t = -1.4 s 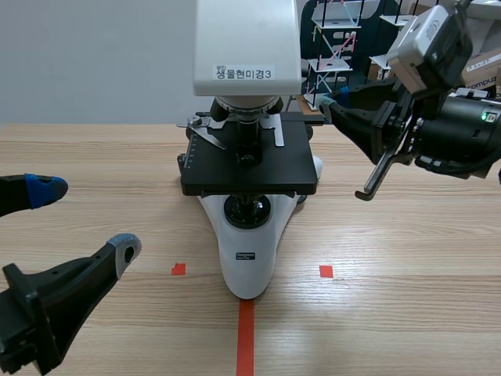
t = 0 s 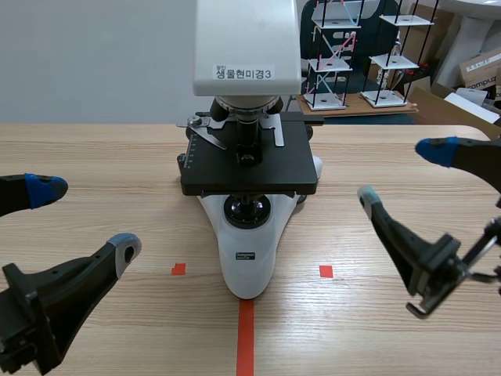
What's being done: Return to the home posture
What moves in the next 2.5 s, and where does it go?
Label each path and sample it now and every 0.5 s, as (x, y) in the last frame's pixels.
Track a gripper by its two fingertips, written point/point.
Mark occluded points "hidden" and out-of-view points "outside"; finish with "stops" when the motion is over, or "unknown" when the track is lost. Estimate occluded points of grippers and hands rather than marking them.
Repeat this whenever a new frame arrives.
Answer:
right gripper: (417, 147)/(363, 190) (430, 154)/(368, 200) (443, 161)/(373, 210) (454, 167)/(378, 218) (455, 166)/(379, 216) (456, 165)/(380, 214)

